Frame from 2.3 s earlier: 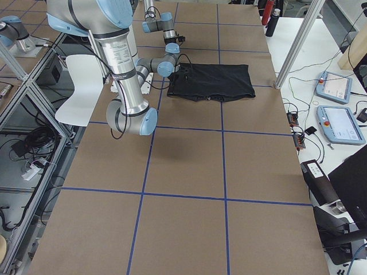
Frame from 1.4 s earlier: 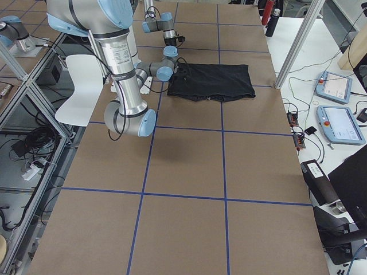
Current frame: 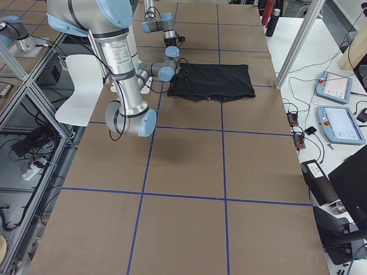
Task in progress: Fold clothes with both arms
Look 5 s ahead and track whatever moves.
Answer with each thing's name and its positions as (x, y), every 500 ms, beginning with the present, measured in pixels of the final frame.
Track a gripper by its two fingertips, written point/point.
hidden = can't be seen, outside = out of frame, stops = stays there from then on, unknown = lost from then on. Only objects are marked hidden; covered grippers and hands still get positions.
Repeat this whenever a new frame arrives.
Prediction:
black garment: (211, 82) (211, 82) (212, 82) (213, 82) (210, 82) (203, 82) (196, 81) (197, 81) (203, 81) (211, 81) (214, 82)
robot's left gripper: (174, 66)/(175, 66) (175, 65)/(175, 65) (175, 66)/(175, 66) (174, 65)/(175, 65) (173, 62)/(173, 62) (162, 59)/(162, 59) (155, 60)/(155, 60) (168, 54)/(168, 54) (194, 51)/(194, 50) (217, 53)/(217, 53) (224, 55)/(224, 55)
robot's right gripper: (174, 86)/(173, 95) (174, 87)/(173, 93) (174, 90)/(174, 90) (174, 87)/(174, 87) (170, 84)/(170, 85) (160, 84)/(159, 84) (153, 83)/(153, 83) (165, 78)/(165, 78) (188, 75)/(188, 76) (213, 77)/(213, 78) (224, 81)/(224, 81)

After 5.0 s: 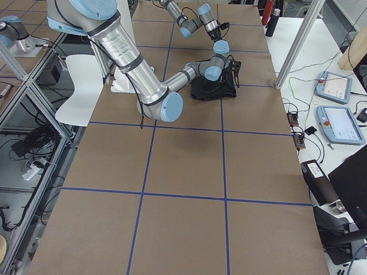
robot's left gripper: (224, 55)/(224, 55) (227, 57)/(227, 56) (227, 57)/(228, 56) (225, 54)/(230, 53) (224, 40)/(227, 39) (225, 21)/(226, 23) (226, 8)/(225, 13) (224, 4)/(223, 11) outside outside outside
robot's right gripper: (224, 81)/(224, 81) (231, 79)/(231, 80) (233, 79)/(232, 80) (235, 73)/(231, 84) (237, 82)/(235, 93) (237, 97)/(238, 109) (235, 120)/(238, 134) (226, 142)/(228, 157) (214, 162)/(217, 179) (207, 164)/(208, 182) (200, 171)/(201, 191)

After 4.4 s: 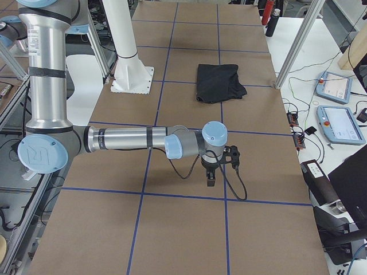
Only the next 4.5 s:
robot's right gripper: (208, 164)/(209, 182) (201, 170)/(201, 190) (197, 178)/(198, 198) (189, 178)/(190, 199) (189, 178)/(189, 199) (190, 179)/(189, 199) (191, 179)/(189, 199) stops

